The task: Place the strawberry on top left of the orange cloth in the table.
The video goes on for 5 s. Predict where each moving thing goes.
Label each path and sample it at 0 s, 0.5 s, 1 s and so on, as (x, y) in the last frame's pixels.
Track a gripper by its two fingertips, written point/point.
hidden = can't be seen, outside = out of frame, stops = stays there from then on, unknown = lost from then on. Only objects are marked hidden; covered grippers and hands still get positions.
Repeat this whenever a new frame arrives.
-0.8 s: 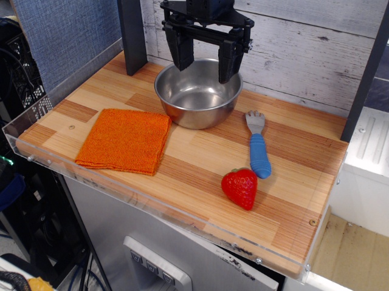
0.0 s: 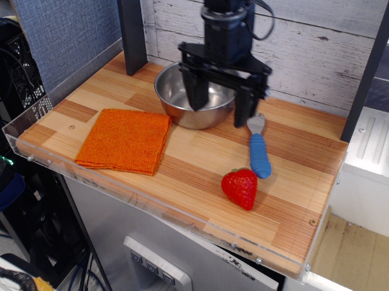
red strawberry: (241, 188) (241, 188) (239, 188) (245, 191) (246, 174) (222, 129) (162, 96) (142, 77) (116, 71) (104, 83) (109, 89)
black robot gripper: (197, 110)/(239, 127) (200, 144)/(241, 164) (205, 176)/(244, 198) (216, 186)/(252, 208) (219, 174)/(255, 196) (195, 131)/(232, 152) (136, 101)/(171, 116) (118, 85)/(152, 94) (93, 79)/(125, 86) (82, 89)/(114, 97) (87, 93)/(119, 102)

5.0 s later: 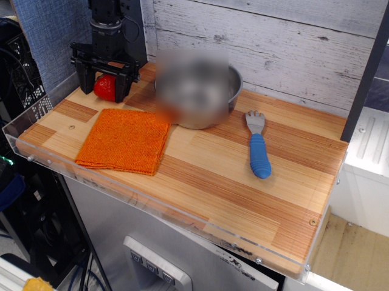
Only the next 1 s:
black robot gripper: (87, 93)/(119, 102) (85, 95)/(121, 104) (90, 79)/(125, 90)

